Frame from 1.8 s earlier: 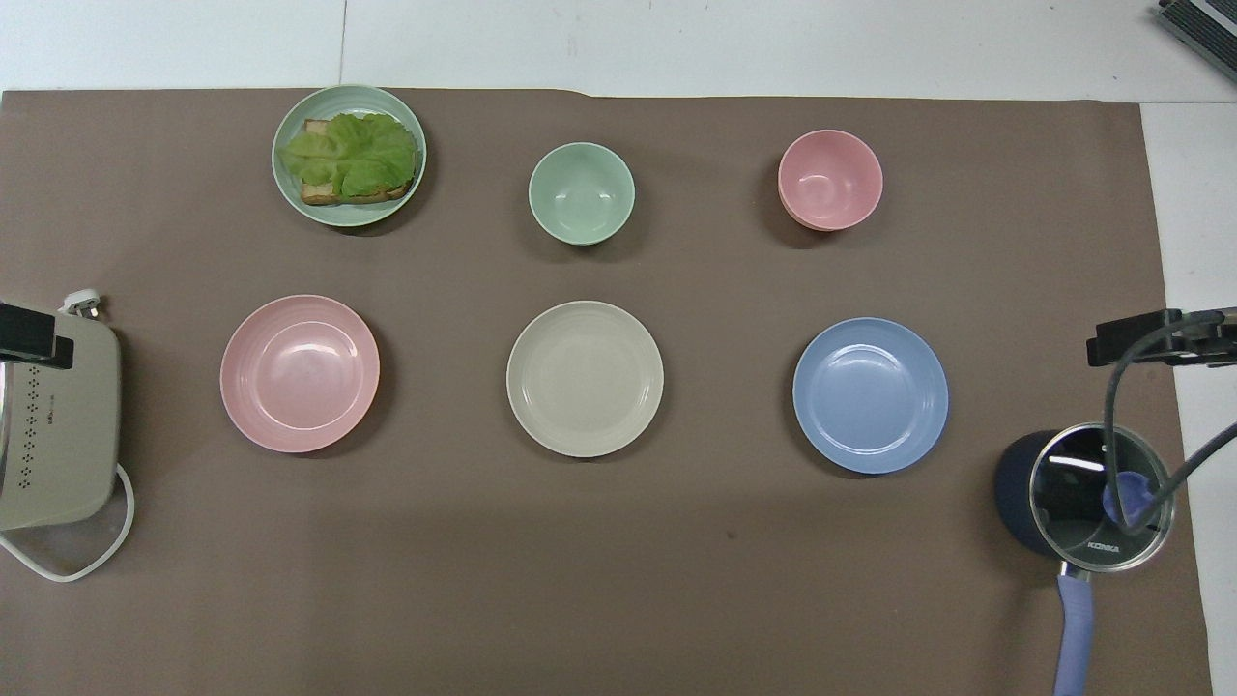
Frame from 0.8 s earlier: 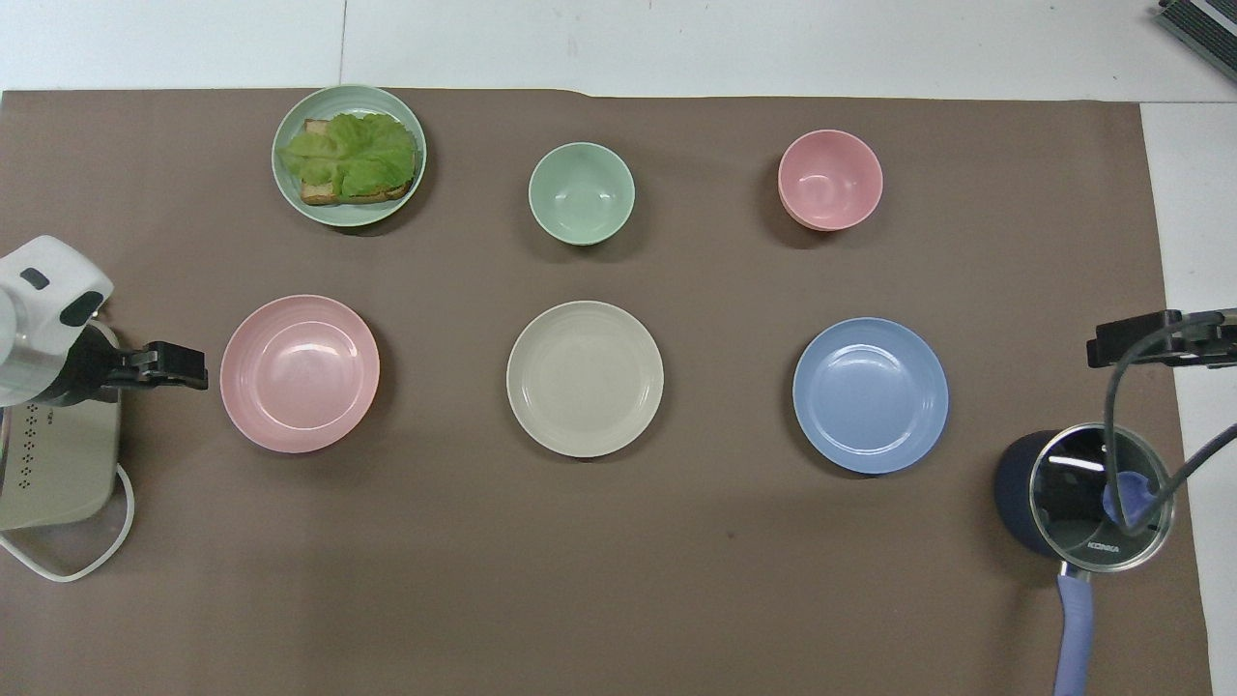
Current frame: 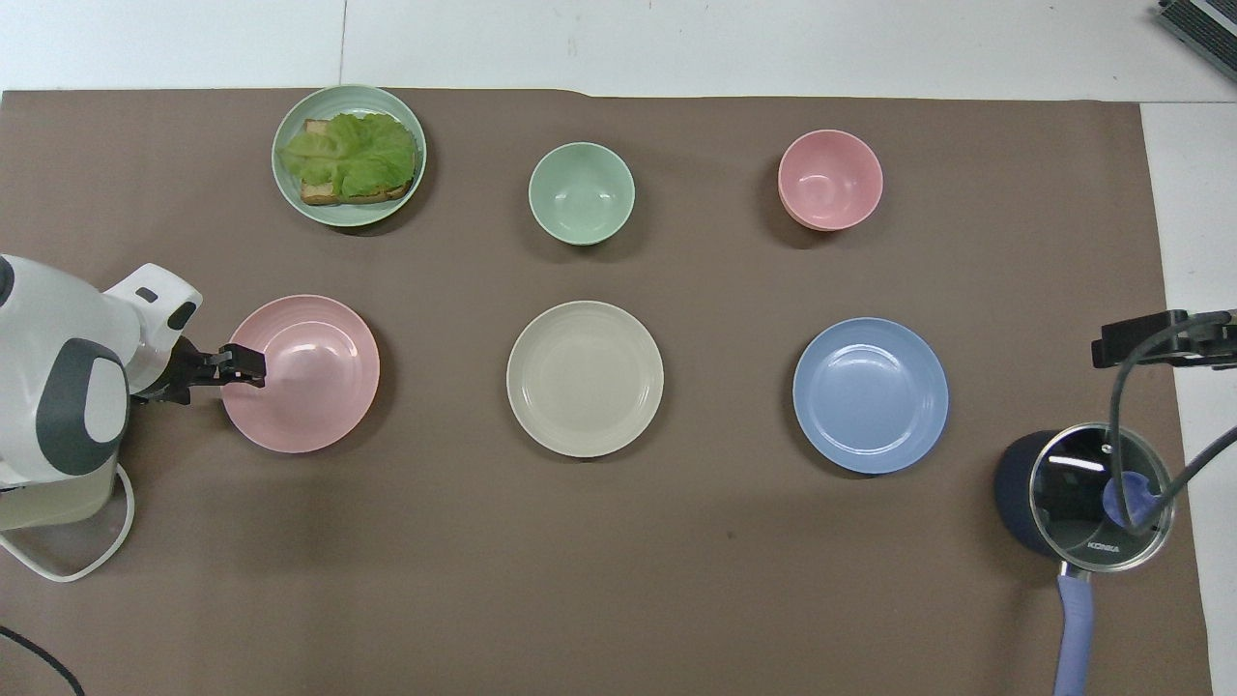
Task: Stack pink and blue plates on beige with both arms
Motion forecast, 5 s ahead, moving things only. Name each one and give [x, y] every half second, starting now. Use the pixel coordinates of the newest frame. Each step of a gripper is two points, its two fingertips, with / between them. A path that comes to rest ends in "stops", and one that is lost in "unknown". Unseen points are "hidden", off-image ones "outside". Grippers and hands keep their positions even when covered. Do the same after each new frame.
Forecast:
pink plate: [300, 373] [300, 373] [307, 365] [338, 342] [444, 335] [557, 346] [595, 372] [587, 376] stops
robot's left gripper: [256, 376]/[186, 393] [251, 383]/[207, 400] [231, 390]/[225, 392] [240, 365]/[237, 367] [359, 360]/[355, 361] [498, 375]/[495, 377] [523, 398]/[520, 400] [524, 398]/[511, 405] [510, 362]/[450, 394] [314, 295]/[230, 320] [205, 295]/[106, 302]

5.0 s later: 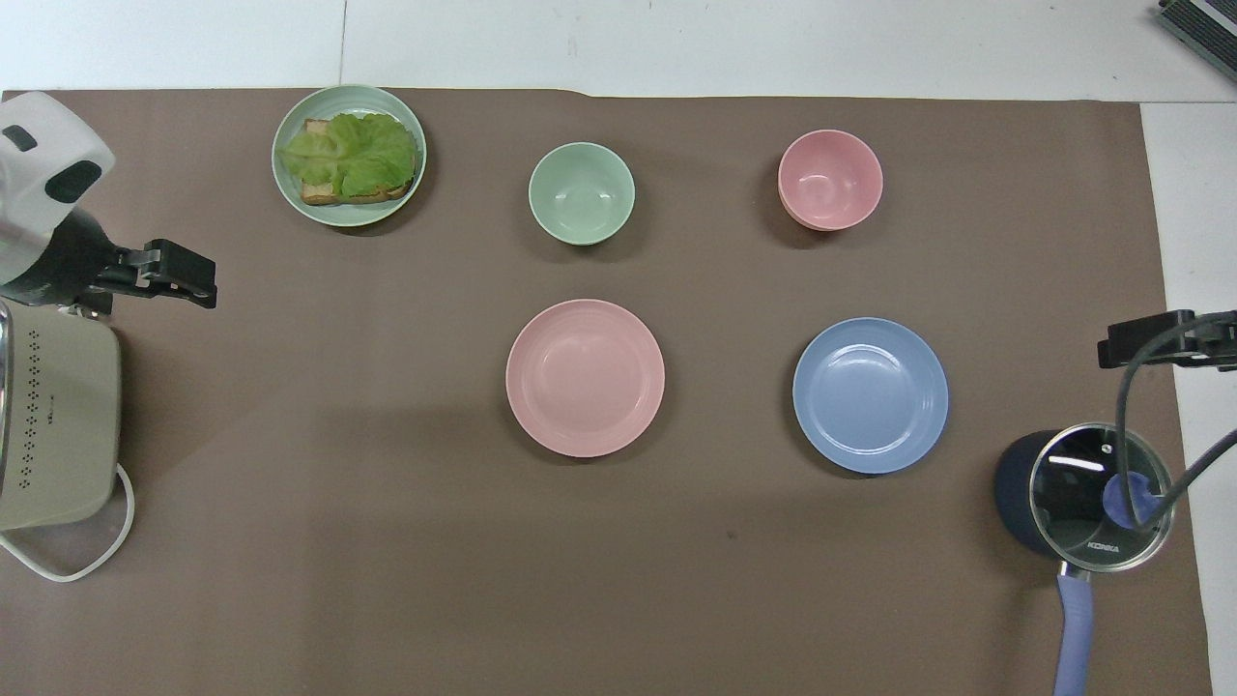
robot's left gripper: [206, 295]/[107, 302] [149, 301]/[37, 308] stops
robot's right gripper: [1221, 357]/[1109, 354] [1206, 349]/[1098, 346] [1126, 328]/[1030, 328] [1065, 306]/[978, 307] [1049, 305]/[964, 306] [1042, 307]/[958, 309] [1041, 308]/[957, 310] [1018, 315]/[939, 319] [999, 345]/[930, 359] [974, 376]/[911, 389] [959, 390]/[923, 398]

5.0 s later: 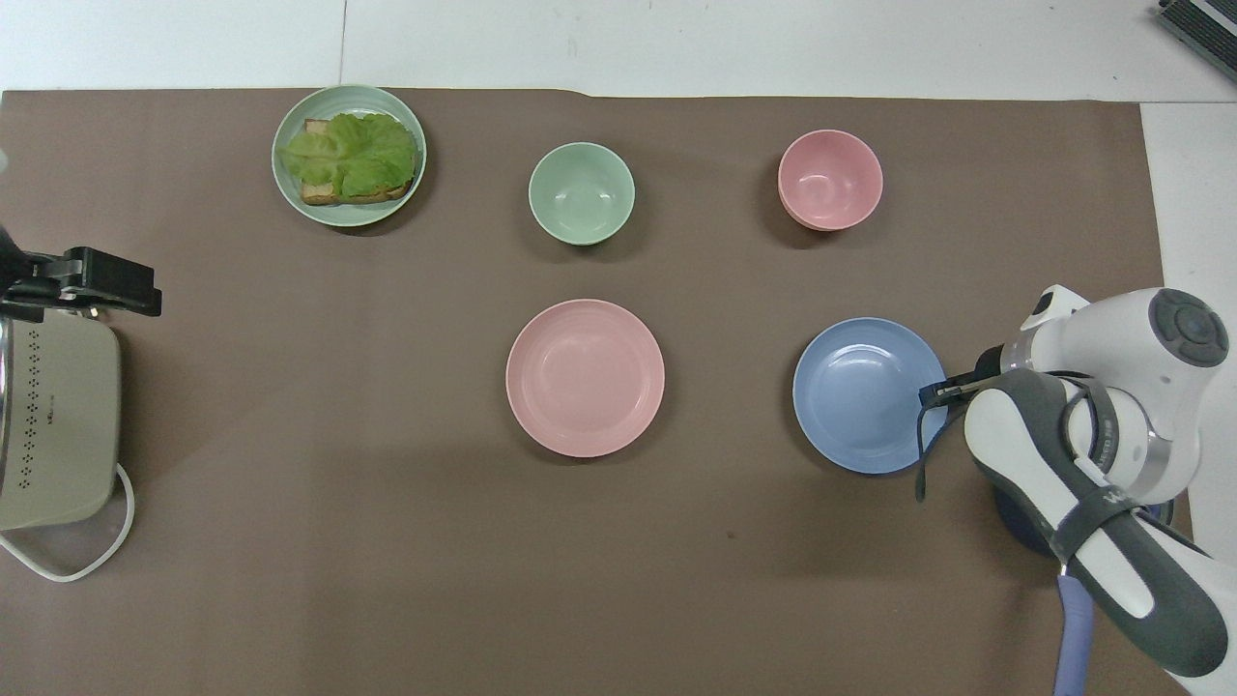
blue plate: [870, 394] [875, 395] [859, 381] [796, 375] [676, 381] [614, 388] [589, 394] stops
robot's right gripper: [959, 390]/[923, 398] [943, 387]/[936, 388] [954, 362]/[951, 363] [878, 365]/[874, 366] [764, 377]/[760, 377] [689, 396]/[685, 396] [670, 397]/[667, 397] [674, 399]/[651, 397] [736, 358]/[664, 353] [895, 303]/[813, 298] [1045, 306]/[951, 298]

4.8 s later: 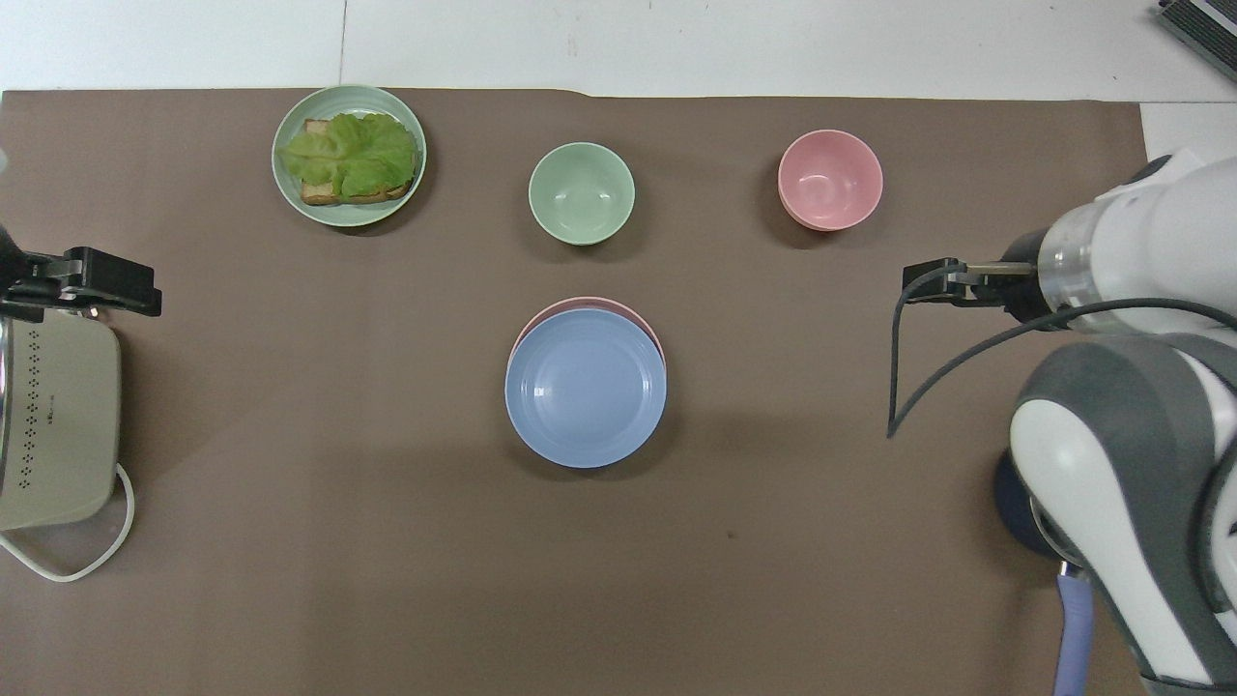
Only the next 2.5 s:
robot's right gripper: [1001, 299]/[910, 291] [1144, 326]/[1037, 320] [1184, 335]/[1075, 332] [1234, 356]/[1117, 361] stops

